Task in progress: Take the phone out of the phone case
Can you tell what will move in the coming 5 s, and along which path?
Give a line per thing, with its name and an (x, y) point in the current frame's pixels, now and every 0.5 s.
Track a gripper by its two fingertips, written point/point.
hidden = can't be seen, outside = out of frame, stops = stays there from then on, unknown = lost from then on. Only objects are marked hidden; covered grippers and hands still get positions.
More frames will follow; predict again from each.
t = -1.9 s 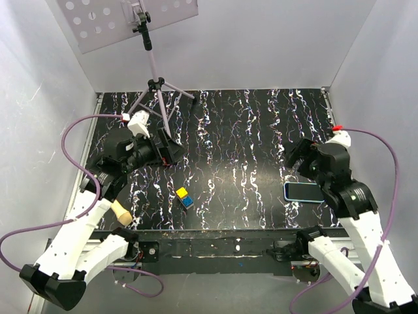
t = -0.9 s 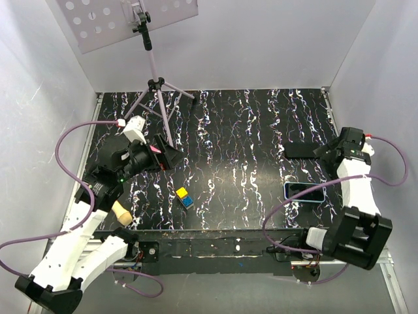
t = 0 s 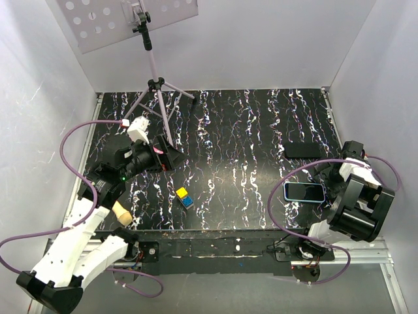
black smartphone: (304, 192) (273, 191) (259, 190) (250, 195) (246, 197) (247, 198) (247, 198) (238, 191) (224, 179) (207, 176) (195, 178)
light blue phone case: (304, 192) (273, 191) (259, 190) (250, 195) (246, 197) (247, 198) (247, 198) (238, 191) (224, 179) (207, 176) (195, 178)
robot's left gripper: (169, 158)/(187, 156) (171, 157)/(189, 155) (172, 159)/(190, 157) (173, 161)/(191, 159) (174, 161)/(193, 159) (176, 163)/(194, 160) (177, 171)/(195, 168) (181, 176)/(199, 172) (179, 177)/(197, 174) (185, 181)/(201, 180) (191, 186)/(196, 186)
robot's right gripper: (316, 176)/(325, 193) (278, 175)/(289, 191) (263, 169)/(278, 179) (247, 185)/(263, 191) (236, 196)/(255, 198) (235, 195)/(255, 194) (237, 196)/(254, 195) (228, 190)/(245, 191) (216, 173)/(228, 181) (199, 169)/(211, 179) (187, 173)/(199, 183)

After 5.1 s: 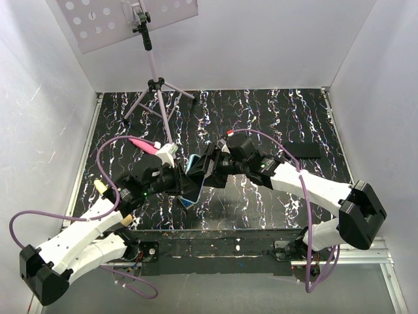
black smartphone: (194, 179) (195, 177) (210, 174) (213, 170) (215, 170) (217, 171) (225, 168) (230, 167) (231, 171) (231, 167) (231, 167)
light blue phone case: (194, 179) (195, 177) (210, 174) (213, 170) (215, 170) (217, 171) (225, 168) (230, 167) (231, 171) (231, 167) (231, 167)
robot's left gripper: (194, 185)/(196, 185) (196, 184)/(198, 184) (210, 182)/(211, 183) (214, 179)/(215, 180) (217, 179)/(217, 180) (212, 177)/(219, 180) (205, 179)/(209, 181) (215, 181)/(216, 182) (216, 186)/(216, 187) (218, 190)/(216, 193) (218, 192)/(218, 192)
robot's right gripper: (188, 173)/(199, 183) (205, 166)/(216, 165) (216, 173)/(220, 170) (218, 164)/(218, 163) (213, 163)/(213, 162) (217, 158)/(217, 158) (228, 154)/(228, 154) stops

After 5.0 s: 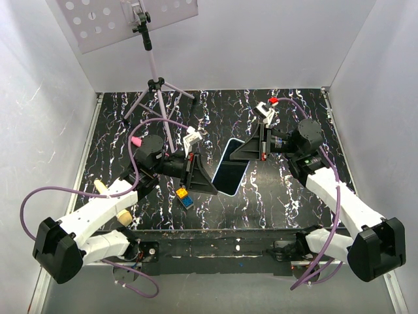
black smartphone: (231, 167) (229, 167) (232, 165) (231, 157) (226, 151) (227, 150) (232, 155) (233, 155) (233, 154) (233, 158) (228, 162)
light blue phone case: (231, 167) (229, 167) (232, 165) (231, 157) (226, 151) (227, 150) (232, 155) (233, 155) (233, 154) (233, 158) (228, 162)
robot's left gripper: (218, 192)/(218, 192) (216, 193)/(215, 194) (219, 191)/(218, 193) (223, 181)/(223, 182) (221, 171)/(221, 171) (211, 161)/(212, 161) (191, 173)/(201, 176) (214, 179)/(215, 175) (217, 177)/(216, 173) (221, 173)/(221, 169) (223, 178)/(224, 176)
robot's right gripper: (229, 156)/(229, 156) (226, 156)/(225, 156) (228, 155)/(227, 155) (222, 142)/(221, 142) (216, 134)/(216, 134) (217, 128)/(216, 129) (227, 136)/(228, 137) (226, 138)/(227, 139) (226, 137)/(226, 138) (226, 140)/(226, 140) (215, 147)/(216, 148)

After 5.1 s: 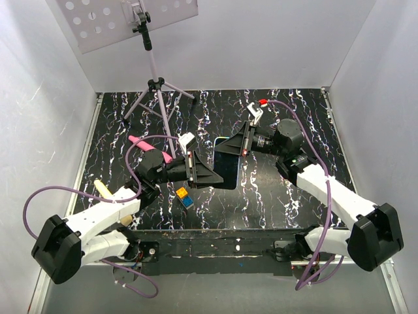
black smartphone: (226, 163) (224, 162) (219, 157) (212, 151) (213, 146) (212, 143) (209, 141) (210, 148) (211, 154) (222, 150) (221, 139)
light blue phone case: (226, 163) (224, 162) (219, 157) (212, 152) (213, 147) (212, 144) (209, 142) (211, 148) (262, 147) (274, 165) (262, 188)
robot's left gripper: (223, 180)/(223, 178) (222, 180)/(222, 179) (217, 173)/(217, 172) (211, 163)/(211, 162) (214, 157)/(214, 155) (213, 154)/(213, 152) (211, 153)/(211, 151) (210, 162)/(211, 161) (207, 169)/(208, 169) (214, 159)/(215, 159) (212, 145)/(213, 146)
robot's right gripper: (214, 148)/(214, 149) (213, 150)/(213, 151) (223, 159)/(224, 159) (229, 162)/(232, 162) (226, 164)/(229, 165) (223, 160)/(224, 162) (216, 154)/(217, 156) (218, 161)/(218, 161) (263, 158)/(264, 158) (278, 176)/(279, 176) (268, 199)/(268, 200)

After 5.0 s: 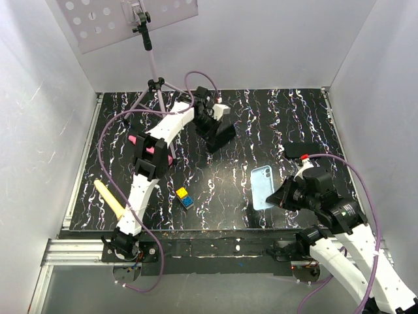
black smartphone: (221, 139) (218, 134) (214, 132) stops
light blue phone case: (263, 188) (253, 193) (249, 194) (246, 196) (235, 200) (244, 179) (269, 118) (269, 122) stops
robot's left gripper: (212, 145)/(213, 145) (207, 138)/(208, 139) (194, 126)/(205, 134) (207, 114)/(228, 124) (194, 127)/(218, 136) (185, 137)/(208, 147) (182, 133)/(206, 142) (183, 134)/(207, 143) (184, 134)/(207, 142) (184, 134)/(208, 143) (187, 136)/(210, 144)
robot's right gripper: (268, 200)/(268, 200) (259, 204)/(259, 204) (255, 204)/(256, 204) (252, 201)/(253, 201) (236, 214)/(236, 214) (241, 196)/(241, 196) (268, 124)/(268, 124) (267, 126)/(276, 137) (295, 129)/(298, 131) (292, 141)/(294, 143) (298, 155)/(305, 161)

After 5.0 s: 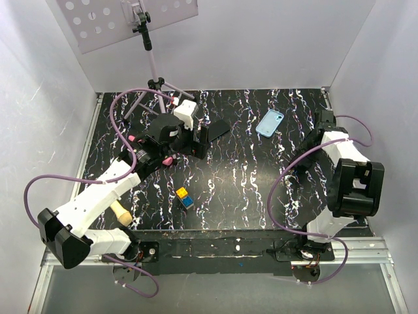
phone in black case: (306, 157) (306, 158) (305, 157) (303, 159) (301, 161) (287, 161) (270, 156) (245, 163) (240, 163) (240, 161) (238, 160)
robot's left gripper: (187, 136)/(210, 144) (186, 136)/(209, 144) (186, 135)/(209, 143) (186, 136)/(209, 143) (188, 138)/(211, 144) (198, 145)/(218, 152) (211, 155)/(229, 166) (212, 162)/(228, 172) (209, 168)/(226, 176) (216, 171)/(228, 177) (222, 171)/(224, 172)
robot's right gripper: (298, 155)/(306, 161) (298, 153)/(313, 164) (297, 152)/(312, 164) (298, 154)/(312, 164) (293, 158)/(307, 169) (279, 158)/(288, 172) (255, 151)/(258, 167) (231, 161)/(236, 176) (228, 160)/(232, 176) (227, 159)/(231, 175) (225, 159)/(229, 173)

